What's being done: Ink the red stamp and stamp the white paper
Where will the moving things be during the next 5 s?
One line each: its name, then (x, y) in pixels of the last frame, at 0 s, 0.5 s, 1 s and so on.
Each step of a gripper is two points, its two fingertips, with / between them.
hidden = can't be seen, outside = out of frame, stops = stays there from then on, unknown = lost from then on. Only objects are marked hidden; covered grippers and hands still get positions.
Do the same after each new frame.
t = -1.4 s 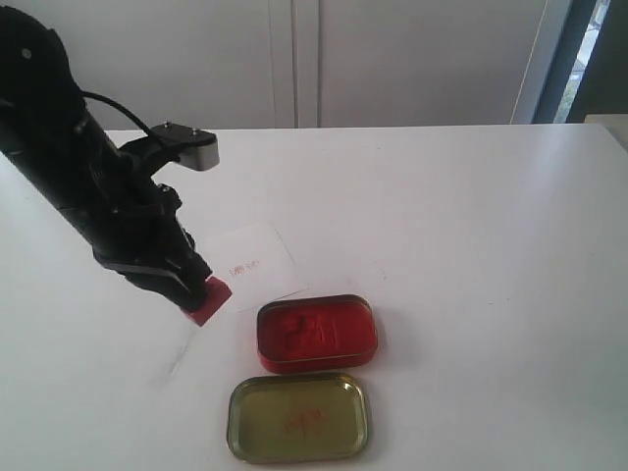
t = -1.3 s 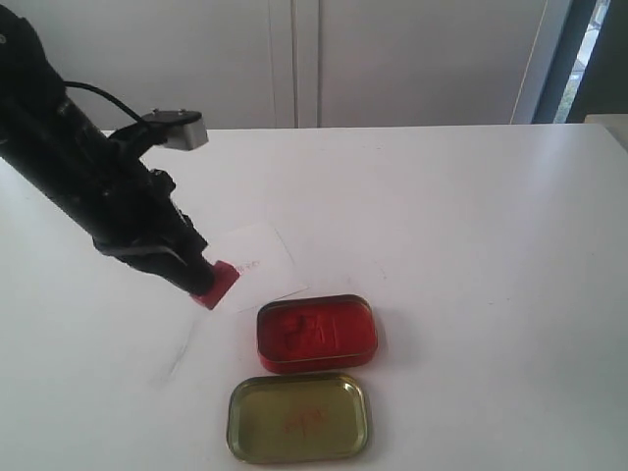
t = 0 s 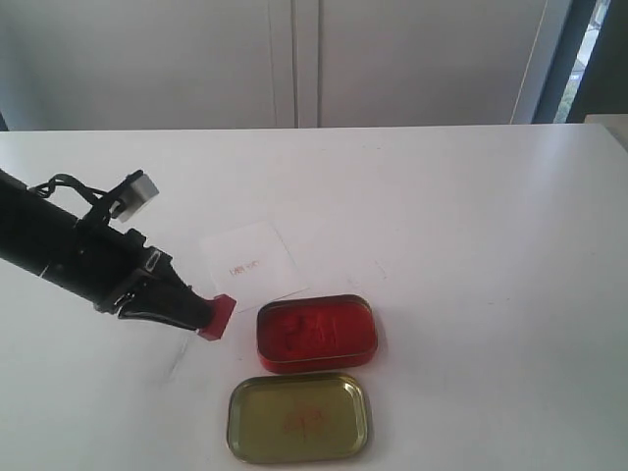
red stamp: (207, 314) (210, 341) (208, 343) (205, 341) (206, 344) (201, 345) (192, 347) stops
robot's left gripper: (204, 327)/(213, 323) (208, 353)/(217, 348) (207, 357)/(216, 352) (205, 354)/(215, 348) (191, 364)/(218, 352) (184, 363)/(212, 350) (175, 362)/(203, 349) (149, 365)/(180, 358) (161, 347)/(164, 347) (152, 338)/(155, 337) (108, 329)/(112, 329)

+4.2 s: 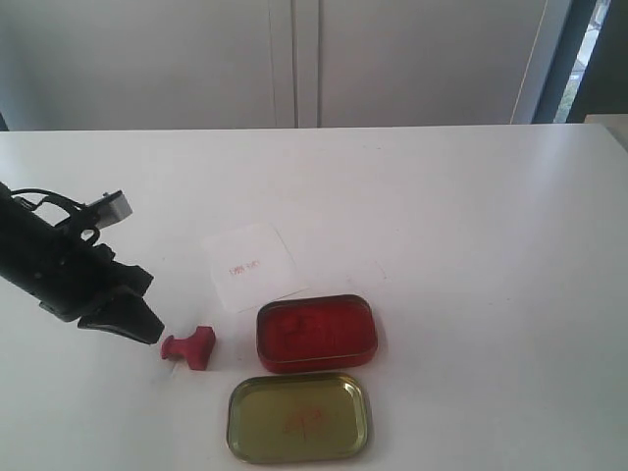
robot's left gripper: (161, 340)/(163, 340) (134, 337)/(137, 336) (95, 322)/(98, 322) (66, 335)/(70, 336) (46, 307)/(50, 307) (15, 322)/(20, 323) outside outside outside outside outside

